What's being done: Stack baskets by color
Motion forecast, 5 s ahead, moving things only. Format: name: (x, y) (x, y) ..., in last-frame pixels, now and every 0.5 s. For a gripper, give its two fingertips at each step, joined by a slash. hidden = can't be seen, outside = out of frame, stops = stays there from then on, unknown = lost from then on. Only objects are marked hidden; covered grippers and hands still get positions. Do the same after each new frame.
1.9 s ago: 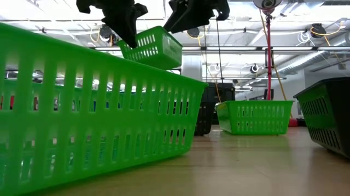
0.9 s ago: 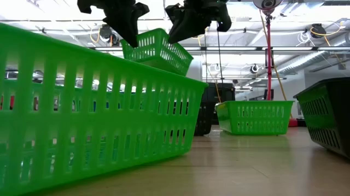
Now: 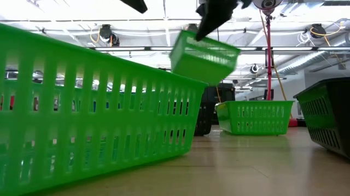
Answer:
green plastic basket: (204, 58) (237, 45) (240, 24) (244, 34) (252, 31) (258, 23) (261, 19) (262, 15) (253, 15) (235, 25) (223, 39)
robot's left gripper: (147, 10)/(146, 13) (144, 3)/(143, 2) (145, 2)/(144, 1) outside outside outside/(223, 5) outside/(231, 0) (229, 6)/(228, 8) (221, 14)/(221, 15) (206, 32)/(206, 32) (198, 44)/(198, 44)
robot's right gripper: (198, 39)/(198, 39) (235, 26)/(235, 26) outside (272, 30)/(272, 30) (280, 14)/(280, 14) outside outside outside outside outside outside/(225, 13)

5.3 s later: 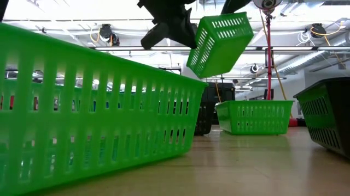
green plastic basket: (220, 45) (225, 39) (234, 36) (243, 29) (250, 22) (250, 21) (249, 44) (253, 63) (253, 77) (253, 88) (253, 95)
robot's left gripper: (196, 44)/(196, 45) (199, 38)/(199, 39) (203, 13)/(201, 25) (163, 23)/(165, 29) (148, 22)/(152, 25) (142, 4)/outside (133, 9)/(135, 3) (139, 13)/(142, 8) stops
robot's right gripper: (227, 13)/(221, 20) (229, 22)/(228, 23) (237, 23)/(237, 23) (250, 11)/(250, 11) (257, 2)/(257, 2) (252, 2)/(252, 2) (247, 29)/(247, 29) (258, 52)/(258, 52) (254, 66)/(254, 66) (255, 77)/(255, 77) (255, 83)/(254, 83)

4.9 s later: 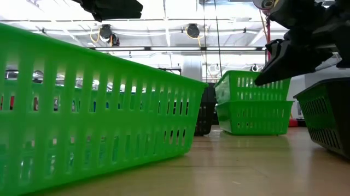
green plastic basket: (253, 94) (254, 98) (256, 104) (257, 110) (258, 114) stops
robot's left gripper: (141, 14)/(143, 8) (141, 14)/(143, 8) (141, 14)/(143, 8) (141, 15)/(143, 9) (141, 15)/(143, 9) (141, 15)/(143, 9) (143, 4)/outside outside outside outside outside
robot's right gripper: (254, 82)/(254, 82) (256, 87)/(255, 87) (258, 91)/(257, 90) (260, 68)/(253, 70) (259, 17)/(252, 24) outside (234, 4)/(234, 4) (234, 5)/(234, 5) (231, 11)/(231, 11) (203, 24)/(203, 24) (183, 52)/(183, 52)

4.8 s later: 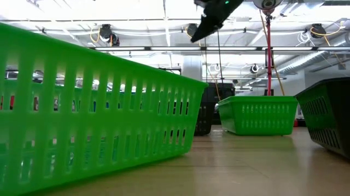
robot's left gripper: outside outside outside outside outside outside outside stops
robot's right gripper: (190, 41)/(190, 41) (177, 64)/(177, 64) (177, 82)/(177, 82) (185, 94)/(184, 94) (186, 108)/(184, 107) (186, 111)/(185, 111) (184, 112)/(184, 112) (183, 110)/(183, 110) (179, 108)/(178, 106) (182, 111)/(181, 110) (180, 107)/(180, 107)

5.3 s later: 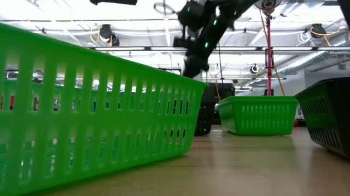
black plastic basket: (182, 96) (183, 59) (183, 52) (184, 45) (184, 38) (180, 57) (178, 71) (183, 81) (185, 92) (185, 98) (187, 107)
robot's left gripper: (137, 1)/outside (137, 1)/outside outside stops
robot's right gripper: (180, 83)/(180, 83) (189, 48)/(189, 48) (191, 37)/(191, 36) (197, 15)/(197, 15) (196, 22)/(196, 22) (188, 45)/(188, 45) (188, 55)/(188, 55) (193, 65)/(193, 65) (195, 76)/(195, 76) (195, 78)/(195, 78) (194, 90)/(195, 88)

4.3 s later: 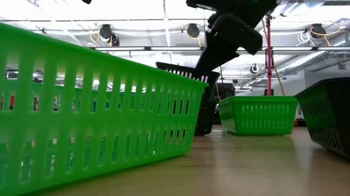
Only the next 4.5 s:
black plastic basket: (184, 94) (186, 103) (188, 113) stops
green plastic basket: (89, 111) (89, 111) (89, 111) (89, 111) (89, 111) (89, 111) (89, 111) (86, 107) (89, 82) (151, 27)
robot's left gripper: outside outside outside (137, 4)/outside outside outside outside outside outside outside
robot's right gripper: (195, 77)/(195, 77) (197, 85)/(197, 85) (189, 86)/(190, 83) (202, 37)/(201, 40) outside/(259, 6) (281, 5)/(269, 13) outside outside outside outside

